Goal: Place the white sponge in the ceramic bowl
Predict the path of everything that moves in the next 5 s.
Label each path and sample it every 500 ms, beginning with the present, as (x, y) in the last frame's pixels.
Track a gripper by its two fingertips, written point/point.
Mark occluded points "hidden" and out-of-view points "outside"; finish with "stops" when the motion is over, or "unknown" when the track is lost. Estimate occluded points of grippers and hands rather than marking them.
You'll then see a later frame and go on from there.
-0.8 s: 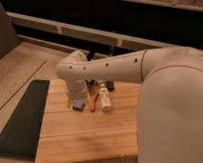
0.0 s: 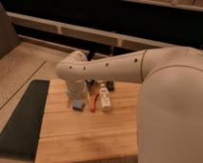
robot's right gripper: (71, 108)/(90, 106) (71, 108)/(90, 106) (71, 108)/(90, 106) (71, 105)/(90, 102) (65, 84)/(85, 81) (66, 83)/(86, 81) (70, 85)/(88, 88) (72, 97)/(90, 97) (71, 98)/(89, 96) (73, 99)/(89, 97) (71, 99)/(87, 97)

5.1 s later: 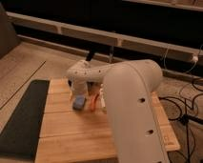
blue-grey sponge: (80, 102) (80, 102) (80, 102) (77, 97) (75, 94) (76, 91) (79, 87) (82, 81) (82, 76) (83, 77) (81, 79)
robot's right gripper: (71, 100)/(87, 98) (71, 103)/(86, 101) (73, 106)/(83, 105) (76, 100)/(77, 100) (74, 98)/(75, 98) (75, 97)/(76, 97) (80, 89)/(81, 89) (83, 80)/(85, 80) (82, 76)/(83, 76) (82, 79)/(84, 78) (75, 81)/(85, 79)

